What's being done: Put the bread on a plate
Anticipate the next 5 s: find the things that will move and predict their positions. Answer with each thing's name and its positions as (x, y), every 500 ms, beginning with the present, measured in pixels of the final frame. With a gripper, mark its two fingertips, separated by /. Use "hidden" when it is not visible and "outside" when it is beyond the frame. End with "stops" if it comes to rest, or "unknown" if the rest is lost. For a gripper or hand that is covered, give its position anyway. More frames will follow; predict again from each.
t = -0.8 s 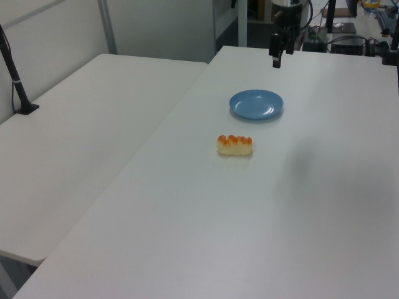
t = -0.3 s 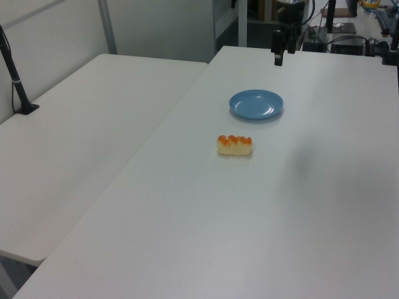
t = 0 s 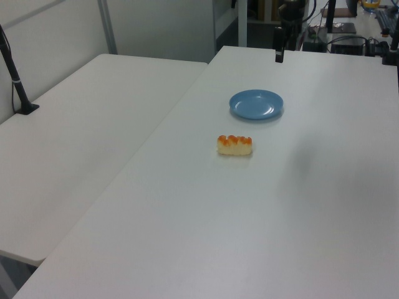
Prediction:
toy bread loaf: (234, 146) (234, 146) (234, 146) (234, 146) (234, 146) (234, 146) (231, 141) (242, 109) (256, 88) (256, 102) (255, 103)
gripper: (291, 51)/(279, 62) (286, 51)/(275, 62) (262, 75)/(250, 86) (251, 103)/(241, 115) (243, 129)/(236, 144) (237, 139)/(232, 153) (233, 141)/(230, 147) (241, 109)/(239, 113) (258, 84)/(255, 90) (259, 90)/(253, 102) (260, 74)/(250, 88)

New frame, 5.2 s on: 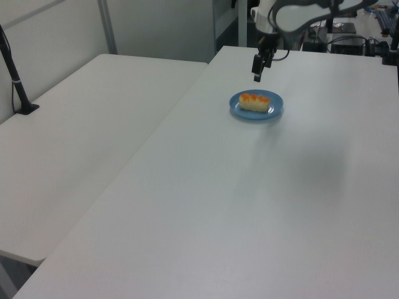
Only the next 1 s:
gripper: (267, 68)/(257, 81) (291, 58)/(284, 71) (293, 50)/(285, 61)

